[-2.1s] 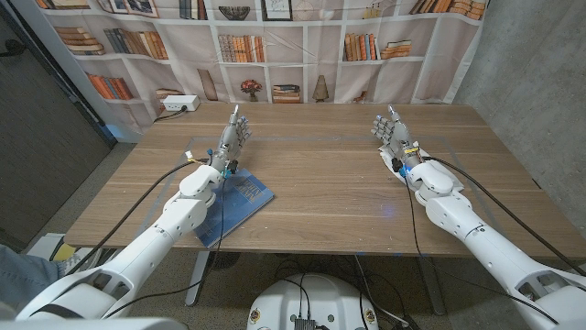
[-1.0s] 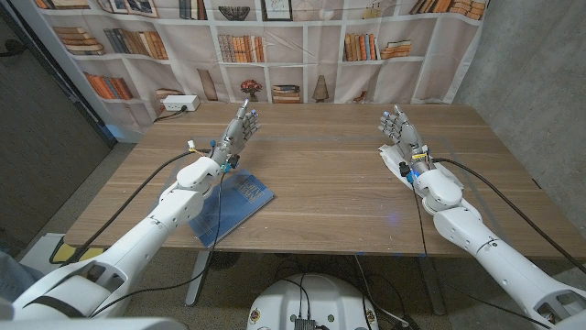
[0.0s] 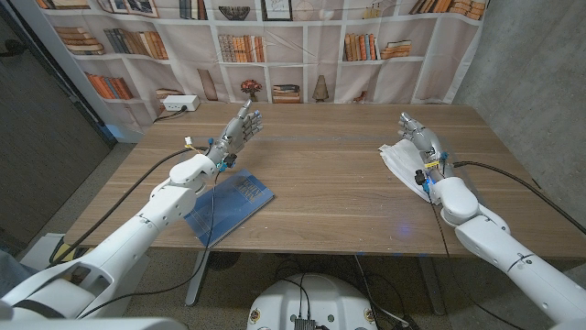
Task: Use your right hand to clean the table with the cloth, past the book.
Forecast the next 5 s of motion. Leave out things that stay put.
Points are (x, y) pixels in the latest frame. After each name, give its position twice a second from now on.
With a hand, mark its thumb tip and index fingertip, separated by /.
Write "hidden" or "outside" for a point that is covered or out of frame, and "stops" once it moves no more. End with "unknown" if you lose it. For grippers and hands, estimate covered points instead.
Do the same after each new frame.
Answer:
right robot hand: (404, 114)/(400, 117) (407, 118)/(412, 126) (406, 126)/(415, 128) (404, 133)/(419, 130) (403, 140)/(422, 133) (400, 148)/(421, 138) (397, 156)/(421, 143) (396, 163)/(420, 149) (398, 168)/(418, 154) (400, 174)/(417, 159) (404, 173)/(416, 159)

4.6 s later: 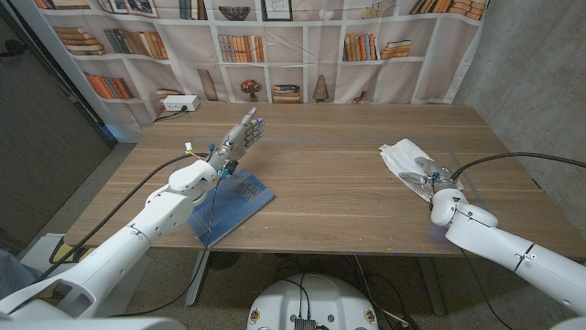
white cloth: (419, 171) (417, 168) (414, 166) (412, 166) (410, 167) (406, 160) (397, 154) (381, 155) (364, 161) (355, 171) (352, 175)
right robot hand: (400, 175)/(417, 159) (405, 172)/(416, 159) (410, 170)/(415, 159) (409, 169)/(412, 159) (407, 169)/(410, 159) (406, 160)/(409, 153) (399, 154)/(402, 146) (383, 153)/(387, 146) (365, 158)/(369, 151) (356, 167)/(359, 159) (353, 173)/(355, 166)

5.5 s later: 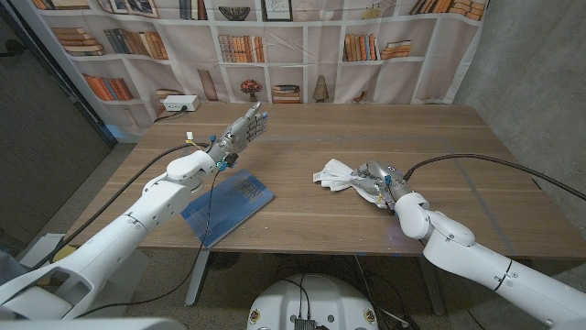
white cloth: (349, 181) (348, 186) (349, 177) (356, 166) (357, 172) (352, 184) (349, 186) (351, 179) (358, 173) (362, 171) (357, 185)
right robot hand: (353, 180)/(355, 171) (350, 185)/(354, 176) (349, 176)/(353, 167) (355, 164)/(360, 156) (357, 170)/(361, 163) (352, 183)/(356, 175) (350, 185)/(354, 177) (352, 178)/(356, 170) (359, 172)/(363, 164) (363, 170)/(367, 162) (358, 184)/(362, 177)

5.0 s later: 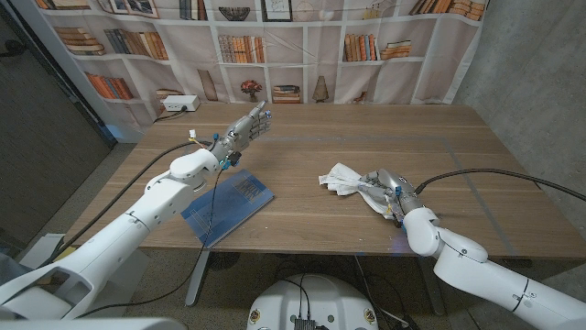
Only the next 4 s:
white cloth: (357, 186) (356, 187) (362, 175) (368, 166) (366, 174) (365, 182) (363, 182) (365, 176) (369, 169)
right robot hand: (358, 185)/(362, 178) (358, 186)/(362, 179) (362, 174)/(366, 167) (368, 164)/(372, 157) (367, 173)/(371, 166) (367, 182)/(370, 174) (365, 182)/(369, 174) (367, 176)/(370, 168) (370, 169)/(374, 161)

